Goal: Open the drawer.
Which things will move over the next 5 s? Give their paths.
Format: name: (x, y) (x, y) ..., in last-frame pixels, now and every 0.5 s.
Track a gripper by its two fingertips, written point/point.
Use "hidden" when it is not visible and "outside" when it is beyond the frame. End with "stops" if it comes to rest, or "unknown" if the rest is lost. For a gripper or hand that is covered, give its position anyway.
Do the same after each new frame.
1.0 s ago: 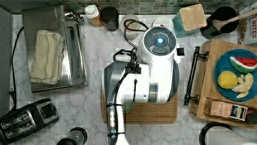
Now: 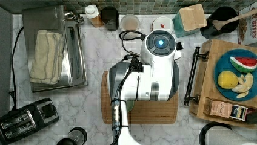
gripper: (159, 71)/(140, 63) (173, 71)/(153, 67) (186, 66)/(168, 62) (196, 66)/(177, 61) (197, 69)/(179, 64) (202, 71)/(184, 66) (206, 75)/(188, 70) (202, 80)/(185, 74) (201, 74)/(185, 67) (199, 75)/(183, 68) (196, 70)/(181, 64)

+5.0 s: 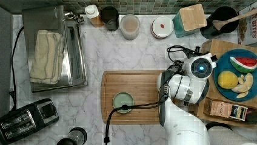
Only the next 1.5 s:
wooden drawer with black handle: (220, 81) (215, 80) (207, 78) (197, 76)
gripper: (196, 70)/(181, 64) (190, 77)/(175, 71) (183, 76)/(169, 69) (171, 74)/(157, 65)

